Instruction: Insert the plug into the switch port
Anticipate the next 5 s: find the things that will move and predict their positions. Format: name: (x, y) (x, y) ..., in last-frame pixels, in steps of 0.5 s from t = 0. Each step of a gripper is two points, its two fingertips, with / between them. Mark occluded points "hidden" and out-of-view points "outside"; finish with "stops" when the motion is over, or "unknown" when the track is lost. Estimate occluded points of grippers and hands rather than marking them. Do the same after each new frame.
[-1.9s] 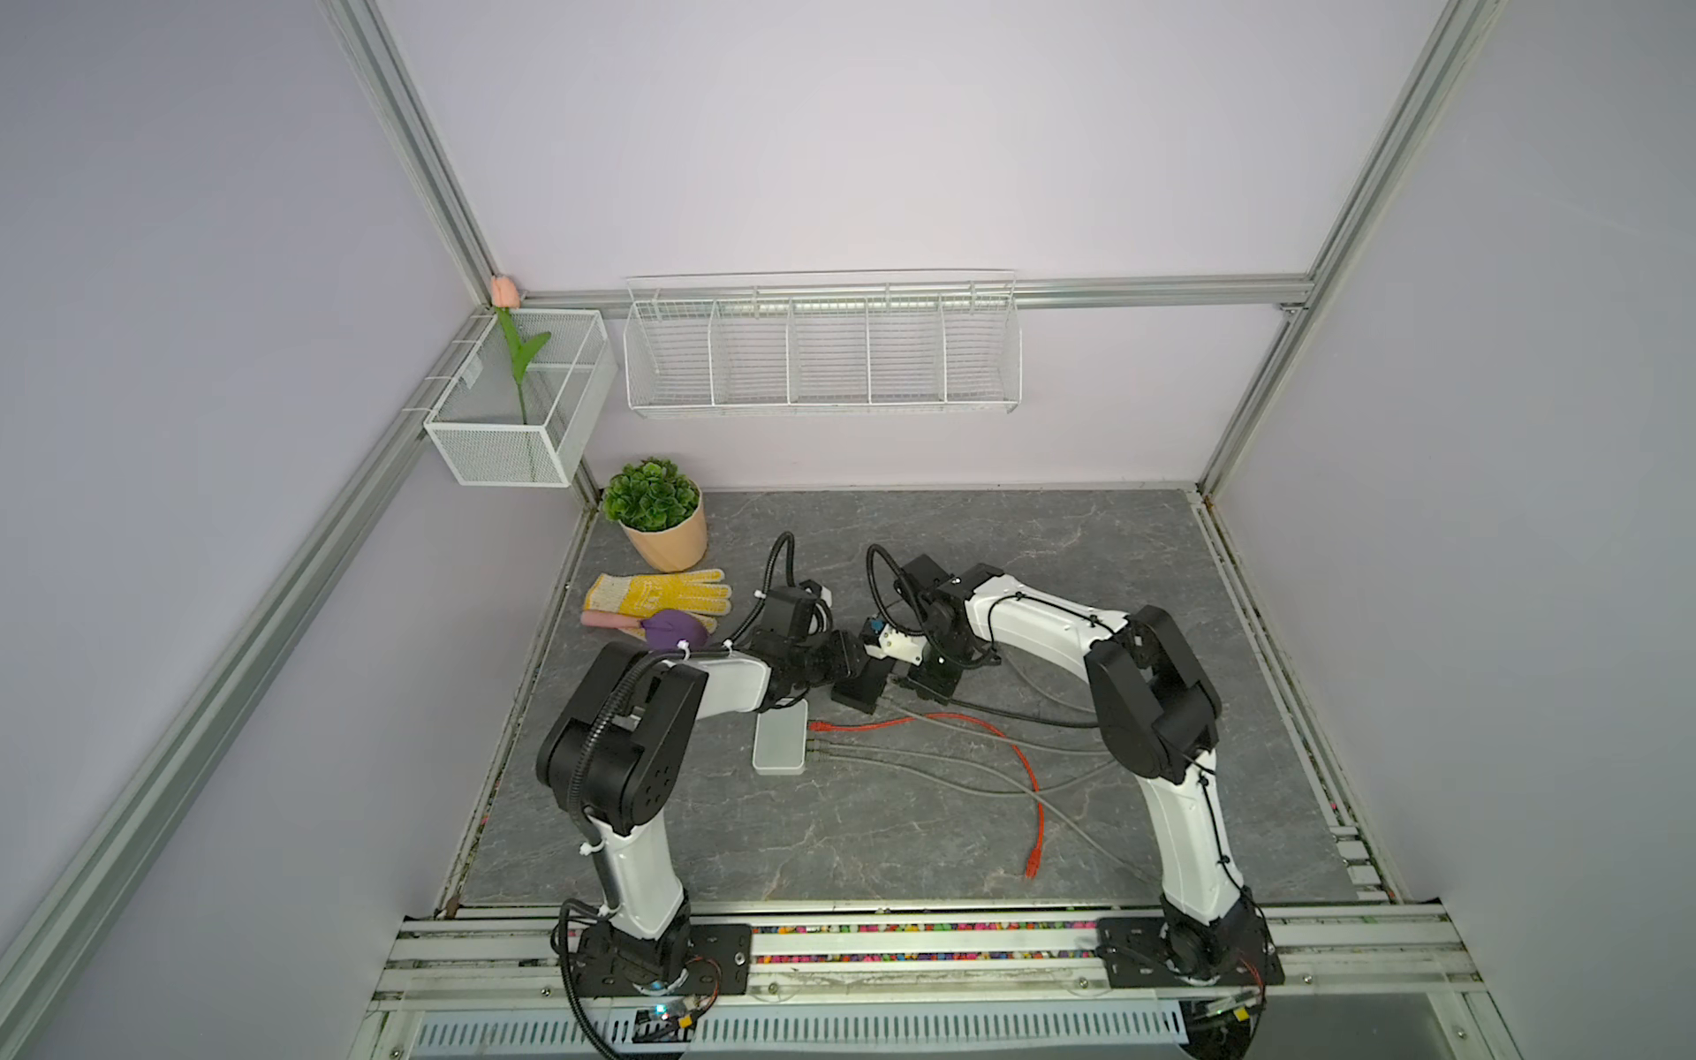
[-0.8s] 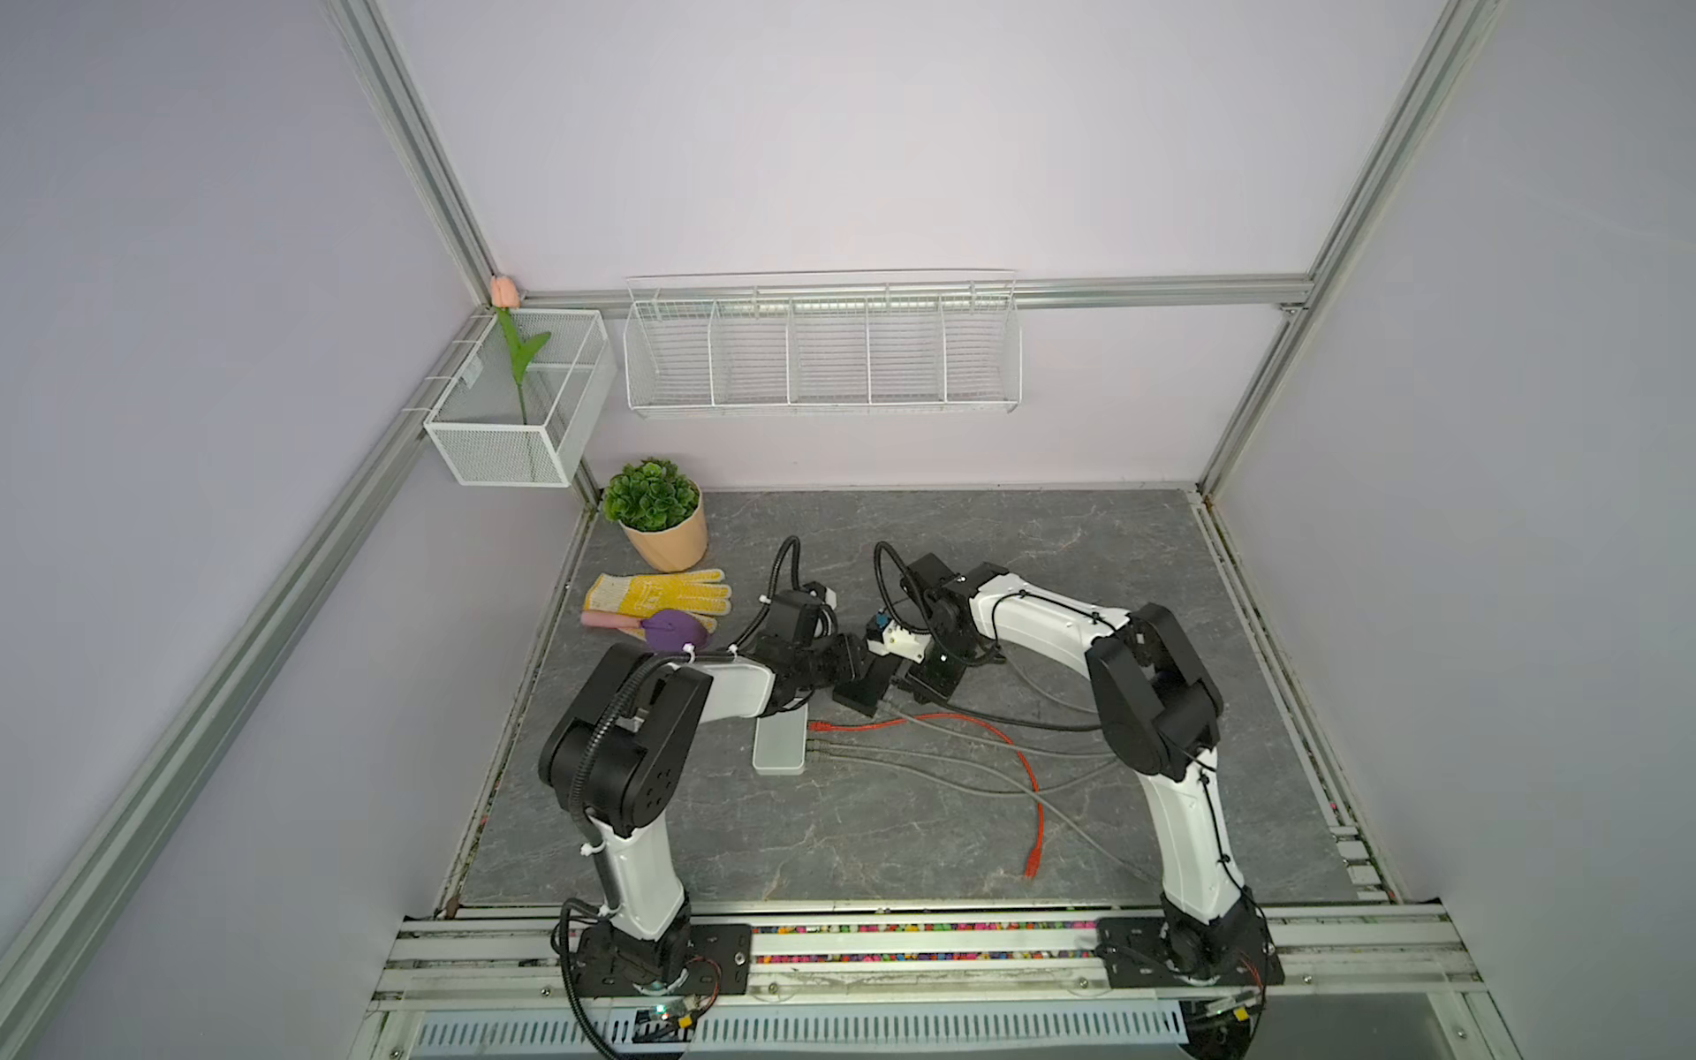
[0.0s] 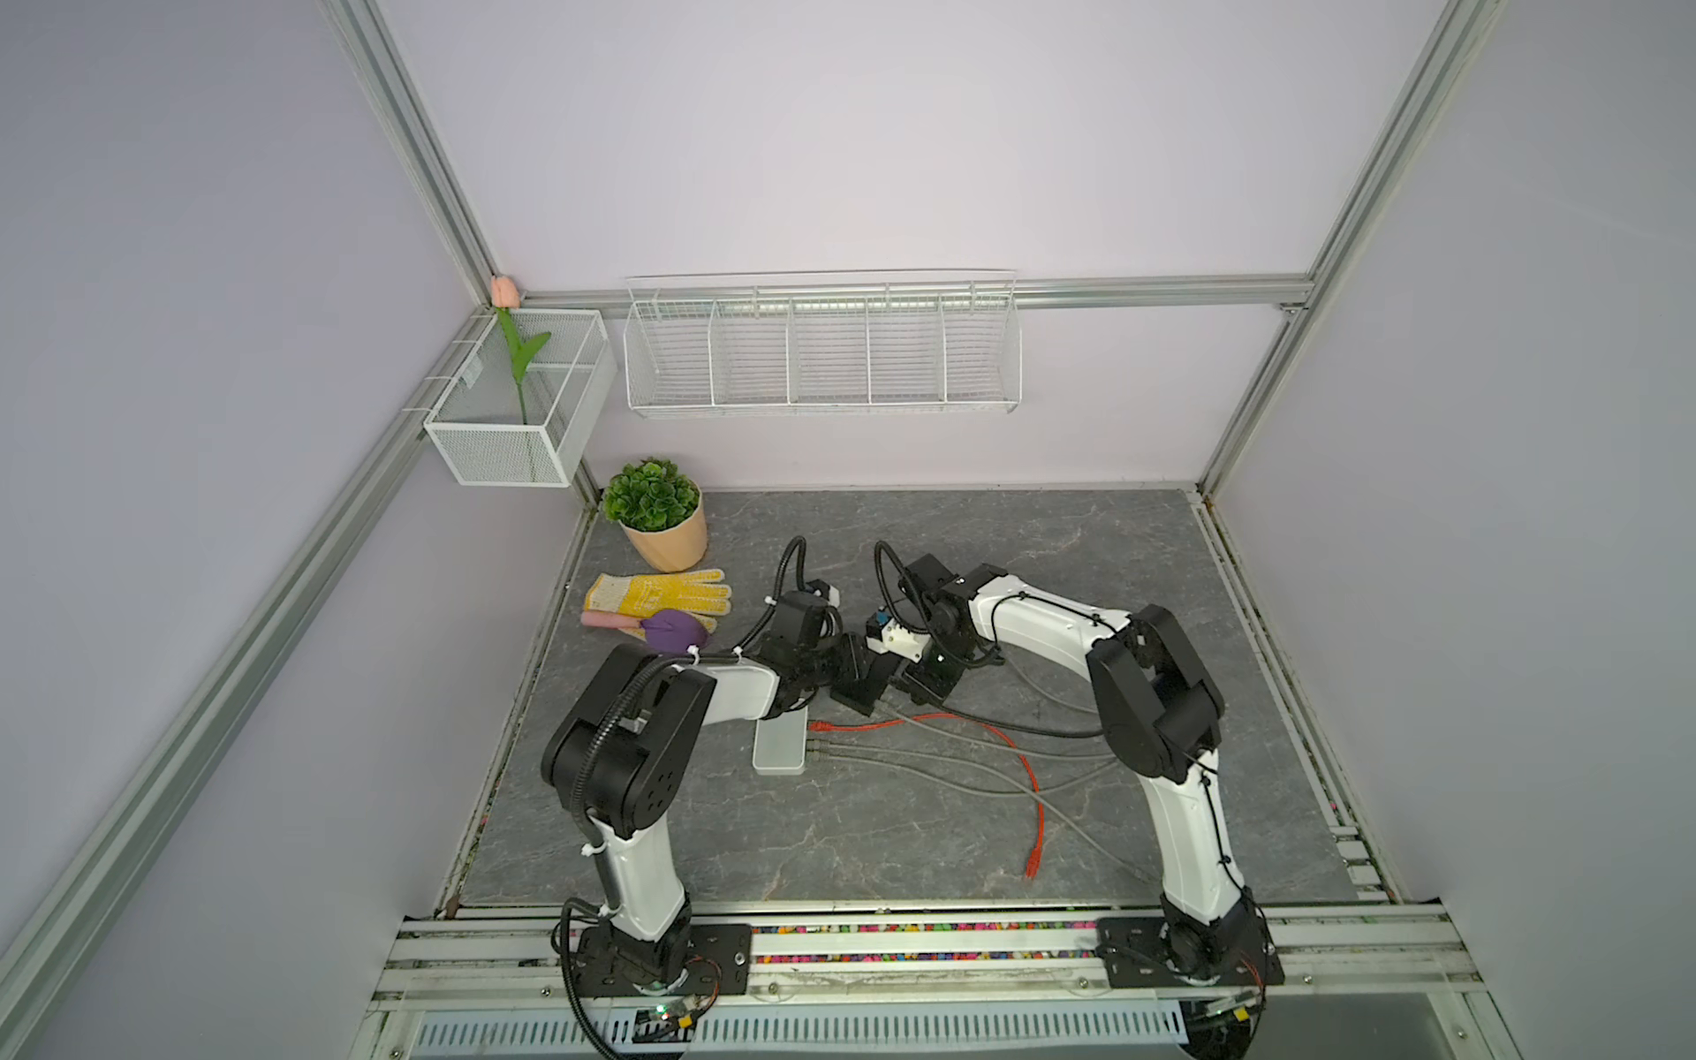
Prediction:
black ethernet cable: (1026, 731) (1023, 734) (1023, 737) (1023, 737) (1023, 721) (1023, 705) (1023, 705) (1023, 705) (1025, 700) stops
gray ethernet cable: (1055, 697) (1055, 697) (1055, 697) (1055, 697) (1055, 697) (1055, 697) (1055, 697) (1055, 697) (1058, 667) (1062, 637) (1065, 607)
robot's left gripper: (856, 659)/(877, 655) (856, 659)/(877, 655) (856, 659)/(877, 655) (856, 659)/(877, 655) (848, 661)/(868, 657) (828, 680)/(848, 676) (811, 674)/(832, 670) (799, 678)/(821, 675) (798, 681)/(821, 679) (793, 671)/(816, 670) (807, 671)/(829, 676)
robot's right gripper: (915, 701)/(917, 699) (913, 703)/(915, 701) (912, 702)/(914, 700) (910, 700)/(912, 698) (907, 699)/(910, 696) (887, 670)/(896, 657) (956, 624)/(971, 611) (986, 645)/(1003, 634) (996, 644)/(999, 642) (987, 555)/(989, 553) (1008, 551)/(1011, 548)

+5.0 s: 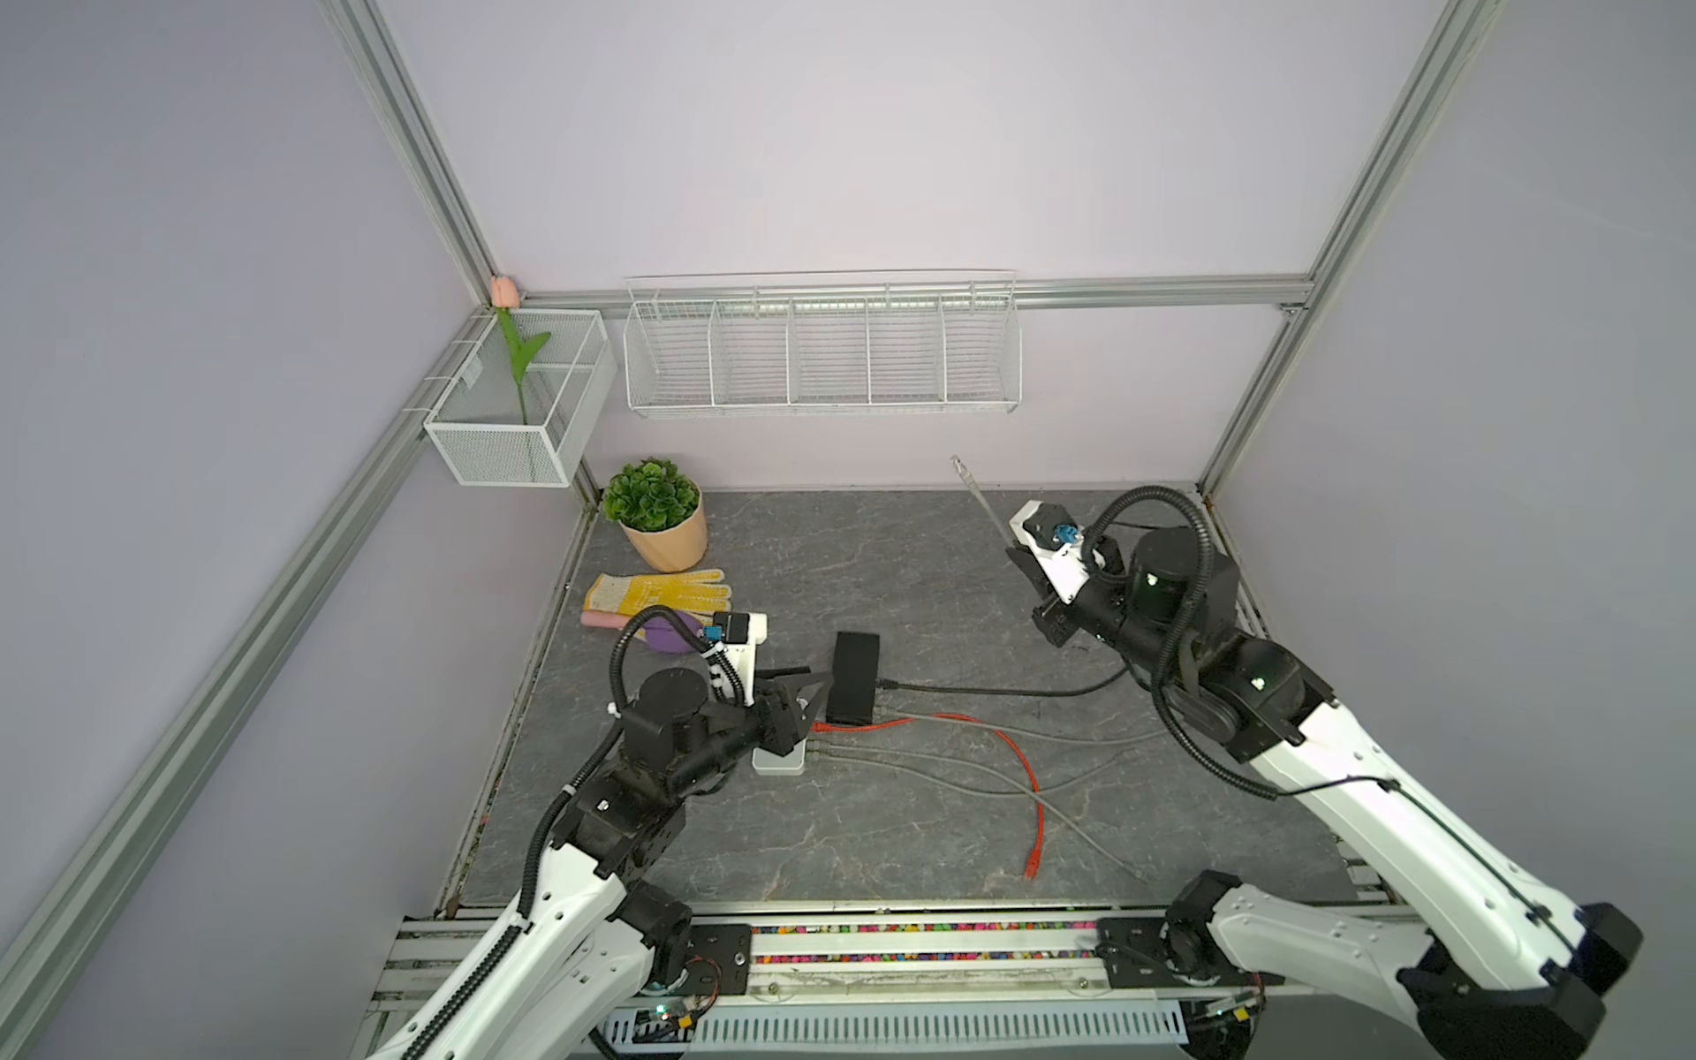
gray ethernet cable: (1065, 607) (1021, 673) (986, 726) (986, 727) (985, 728) (982, 727) (974, 725) (962, 721) (955, 715) (950, 707) (947, 700)
robot's left gripper: (807, 671)/(829, 676) (825, 645)/(848, 664) (852, 631)/(874, 652) (851, 625)/(875, 648) (843, 622)/(869, 644) (857, 635)/(861, 639) (849, 638)/(852, 640) (836, 628)/(840, 629) stops
robot's right gripper: (1008, 551)/(1011, 548) (967, 646)/(968, 642) (929, 717)/(929, 715) (926, 721)/(926, 718) (922, 725)/(922, 723) (917, 724)/(917, 721) (907, 714)/(910, 691) (881, 689)/(888, 668) (859, 678)/(867, 658) (844, 682)/(851, 662) (840, 674)/(844, 664)

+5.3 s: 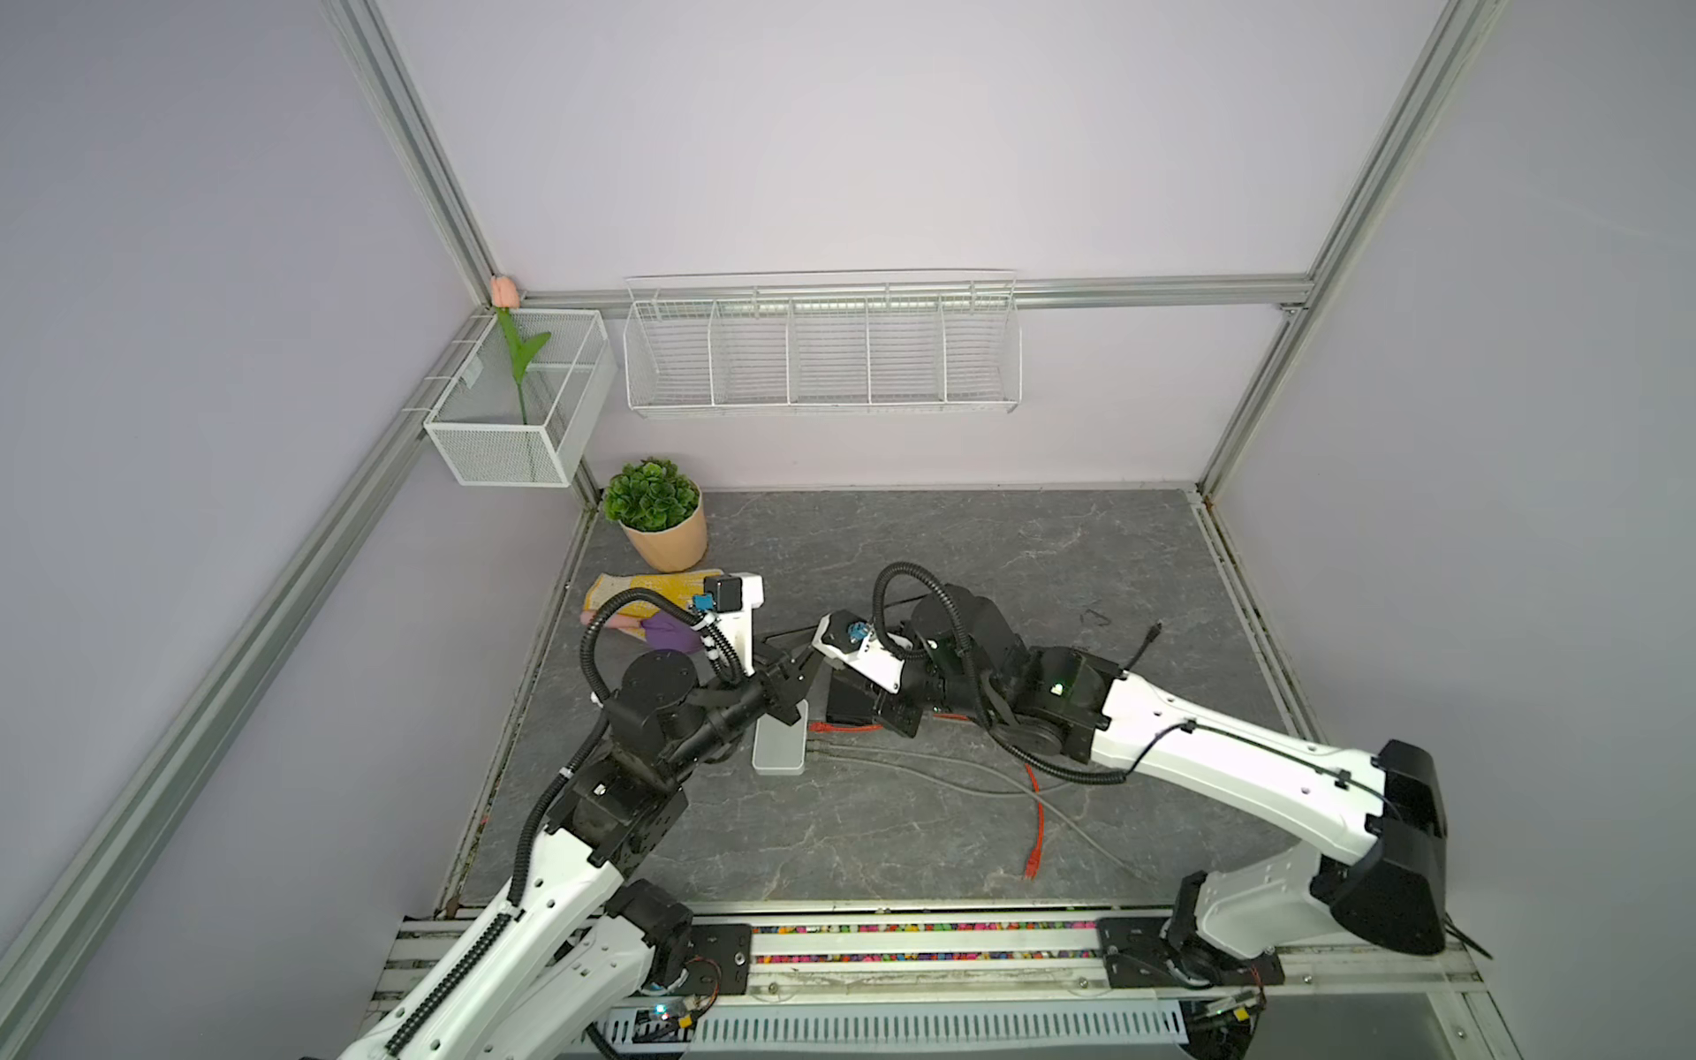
gray ethernet cable: (946, 697) (953, 678) (979, 642) (1000, 651) (1007, 666) (1007, 662) (1007, 662) (1008, 672) stops
robot's left gripper: (826, 629)/(829, 630) (804, 626)/(832, 632) (782, 633)/(817, 637) (782, 653)/(816, 648) (801, 657)/(833, 648) (825, 653)/(851, 645) (835, 655)/(858, 648) (843, 651)/(865, 645) stops
robot's right gripper: (837, 676)/(840, 667) (844, 664)/(846, 660) (911, 587)/(913, 583) (933, 652)/(934, 649) (918, 671)/(919, 668) (920, 670)/(921, 667) (918, 675)/(918, 672) stops

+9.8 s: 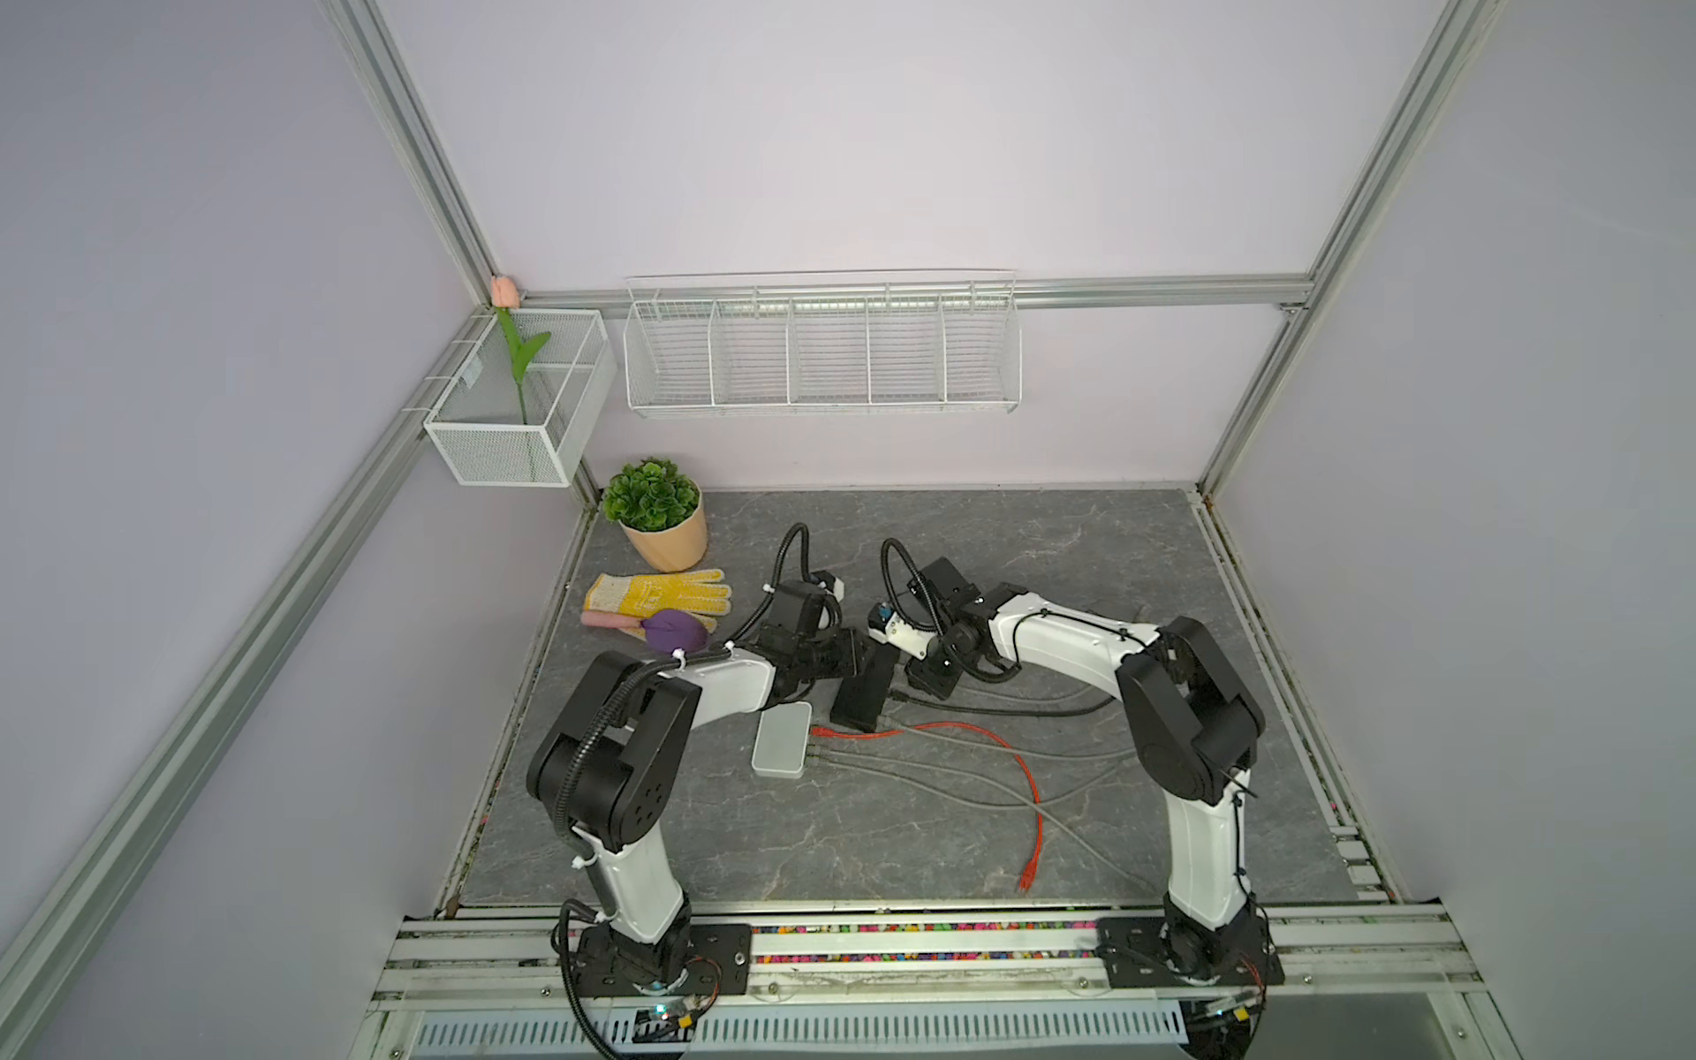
robot's left gripper: (853, 651)/(874, 649) (855, 653)/(876, 651) (856, 654)/(876, 652) (857, 655)/(877, 653) (863, 650)/(883, 650) (870, 644)/(889, 645) (875, 643)/(893, 646) stops

